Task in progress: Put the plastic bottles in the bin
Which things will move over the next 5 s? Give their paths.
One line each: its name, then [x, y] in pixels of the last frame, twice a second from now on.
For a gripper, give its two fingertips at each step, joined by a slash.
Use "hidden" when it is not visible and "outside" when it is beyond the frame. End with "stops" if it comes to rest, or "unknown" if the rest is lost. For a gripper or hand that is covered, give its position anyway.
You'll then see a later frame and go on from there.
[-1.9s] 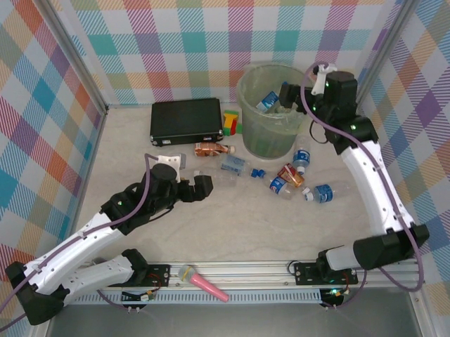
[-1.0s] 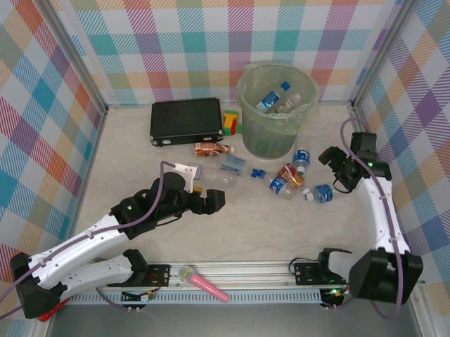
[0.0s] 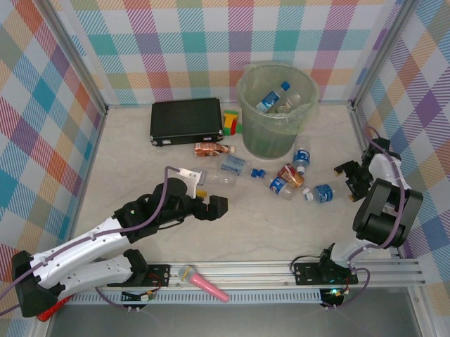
blue-label bottle with white cap: [329, 192] [328, 191] [327, 178] [326, 144] [308, 107] [297, 94] [292, 101] [288, 105] stops
robot's left gripper: [207, 194]/[227, 201] [206, 194]/[227, 201] [204, 194]/[225, 201] [202, 187]/[225, 192] [202, 184]/[224, 188] [197, 183]/[220, 187] [196, 182]/[218, 186] [196, 182]/[219, 186] [195, 183]/[220, 182] [195, 190]/[217, 180] [204, 189]/[219, 173]
robot's right gripper: [339, 177]/[350, 195] [334, 182]/[342, 197] [340, 173]/[347, 187] [341, 131]/[351, 143] [317, 70]/[333, 76] [297, 70]/[314, 70] [288, 79]/[316, 76] [291, 78]/[319, 78] [281, 132]/[306, 134] [276, 160]/[299, 159] [276, 158]/[298, 157]

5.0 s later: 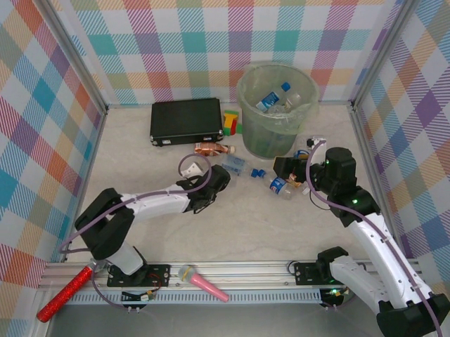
clear unlabelled bottle: [217, 177] [217, 177] [219, 176] [221, 157] [236, 119] [260, 90] [276, 82] [286, 84] [290, 90] [288, 98] [288, 99]
robot's left gripper: [204, 189]/[219, 173] [207, 186]/[219, 168] [213, 179]/[219, 166] [209, 165]/[219, 154] [224, 115]/[239, 110] [255, 85]/[270, 84] [267, 74]/[282, 74] [280, 78]/[294, 80] [282, 76]/[307, 80] [268, 79]/[295, 83] [232, 119]/[257, 121]
robot's right gripper: [276, 158]/[298, 157] [277, 158]/[298, 157] [278, 157]/[300, 156] [284, 159]/[307, 158] [304, 160]/[331, 163] [315, 166]/[342, 173] [313, 170]/[340, 176] [310, 173]/[336, 179] [309, 173]/[335, 180] [308, 173]/[334, 180] [290, 173]/[315, 178]

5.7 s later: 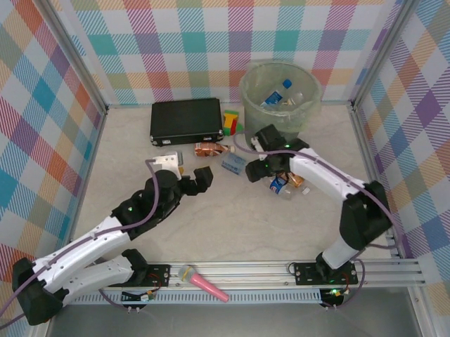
pale blue bottle with blue cap: [238, 165] [238, 165] [238, 166] [237, 166] [236, 169] [237, 173] [230, 144] [253, 103] [280, 70] [286, 71] [290, 72]
robot's left gripper: [183, 169]/[208, 168] [168, 177]/[192, 175] [158, 183]/[182, 180] [152, 189]/[177, 185] [150, 191]/[174, 187] [149, 192]/[173, 187] [149, 192]/[172, 187] [152, 190]/[176, 186] [155, 186]/[178, 182] [158, 183]/[182, 179] [160, 182]/[184, 178]
robot's right gripper: [253, 175]/[271, 167] [235, 171]/[252, 161] [221, 164]/[237, 150] [219, 172]/[232, 158] [219, 173]/[227, 160] [219, 173]/[226, 163] [208, 135]/[218, 124] [237, 74]/[251, 66] [278, 35]/[294, 33] [287, 45]/[301, 44] [290, 42]/[310, 41]

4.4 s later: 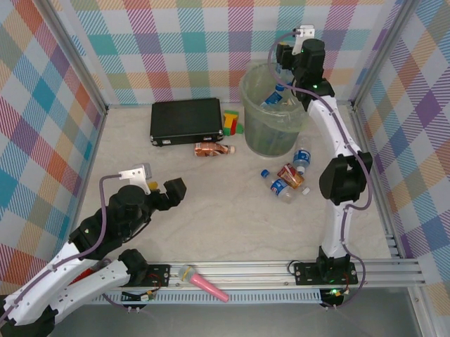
pale blue bottle with blue cap: [284, 72] [292, 69] [284, 82] [286, 84] [281, 88] [269, 91] [262, 94] stops
robot's left gripper: [158, 183]/[182, 180] [160, 182]/[184, 178] [157, 182]/[181, 178] [153, 185]/[176, 181] [153, 186]/[176, 182] [153, 187]/[176, 183] [152, 188]/[175, 184] [159, 188]/[183, 183] [149, 191]/[173, 183] [143, 197]/[167, 189] [142, 198]/[166, 190]
robot's right gripper: [285, 44]/[299, 44] [292, 41]/[309, 41] [287, 40]/[314, 39] [280, 45]/[306, 43] [273, 63]/[296, 63] [256, 80]/[276, 78] [258, 72]/[280, 70] [241, 103]/[265, 97] [209, 151]/[226, 132] [200, 160]/[210, 141] [204, 166]/[212, 148]

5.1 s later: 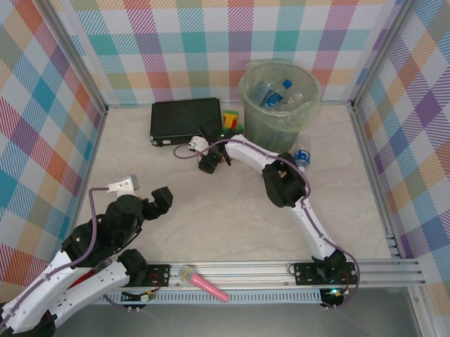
brown coffee bottle: [217, 155] [218, 163] [217, 169] [216, 166] [238, 124] [269, 91] [294, 81] [304, 83] [286, 81] [279, 82] [281, 84]
robot's left gripper: [142, 197]/[166, 190] [144, 196]/[169, 188] [143, 196]/[167, 189] [142, 197]/[166, 189] [141, 197]/[165, 190] [146, 193]/[171, 186] [148, 191]/[172, 184] [151, 189]/[177, 182] [151, 189]/[176, 182] [152, 189]/[178, 182] [160, 186]/[185, 180]
robot's right gripper: [205, 167]/[212, 151] [205, 175]/[211, 160] [200, 175]/[203, 161] [200, 174]/[202, 164] [205, 116]/[213, 106] [265, 52]/[278, 48] [290, 53]/[302, 52] [300, 55]/[315, 55] [293, 56]/[317, 56] [289, 62]/[313, 62] [270, 61]/[289, 60]

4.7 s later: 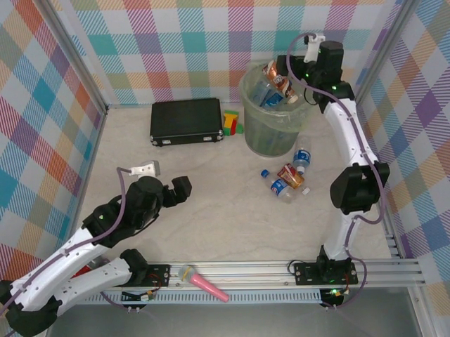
Pepsi bottle with blue cap: [278, 187] [278, 187] [278, 187] [278, 187] [278, 187] [278, 187] [276, 187] [269, 188] [271, 188] [270, 191] [262, 194]
robot's left gripper: [160, 186]/[185, 180] [159, 186]/[184, 180] [159, 186]/[183, 180] [167, 189]/[191, 184] [190, 191]/[214, 189] [202, 200]/[226, 198] [198, 197]/[221, 194] [197, 197]/[220, 194] [194, 198]/[217, 196] [190, 198]/[213, 196] [190, 198]/[213, 196]
robot's right gripper: [281, 59]/[306, 58] [262, 72]/[281, 72] [249, 79]/[268, 78] [268, 79]/[293, 78] [285, 143]/[310, 145] [275, 181]/[297, 182] [271, 192]/[291, 192] [260, 198]/[281, 196] [254, 183]/[277, 179] [253, 179]/[272, 175] [251, 179]/[263, 175]

